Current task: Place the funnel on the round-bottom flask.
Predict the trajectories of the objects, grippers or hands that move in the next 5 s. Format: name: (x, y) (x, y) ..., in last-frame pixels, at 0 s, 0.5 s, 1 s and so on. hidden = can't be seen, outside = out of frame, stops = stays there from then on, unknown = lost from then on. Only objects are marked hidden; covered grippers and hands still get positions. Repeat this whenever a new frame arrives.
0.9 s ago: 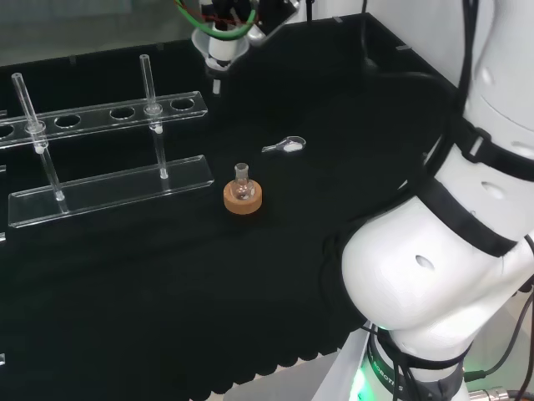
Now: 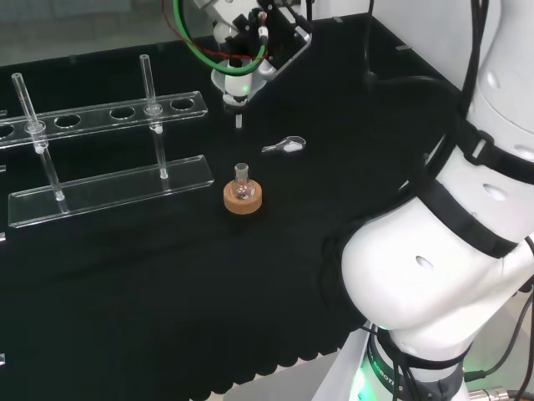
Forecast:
translucent plastic funnel: (239, 88) (237, 98) (235, 109) (233, 119) (236, 126) (239, 130) (239, 133) (238, 137) (238, 141) (237, 145) (236, 147)
robot's hand: (238, 85) (234, 102) (233, 112) (232, 119) (234, 125) (237, 127) (239, 131) (236, 133) (238, 143) (236, 144) (234, 147)

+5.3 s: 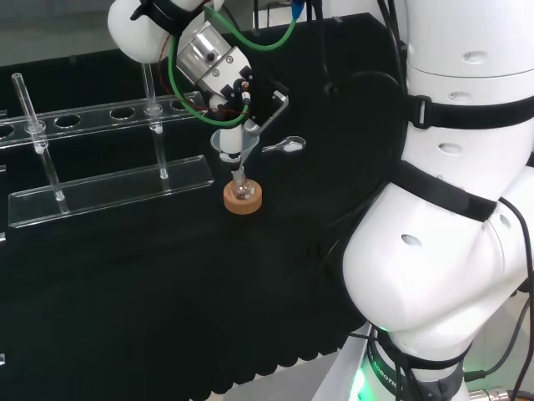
robot's hand: (234, 147) (235, 150) (237, 151) (238, 152) (241, 154) (251, 148) (249, 148) (243, 149) (240, 151) (238, 149) (233, 145)

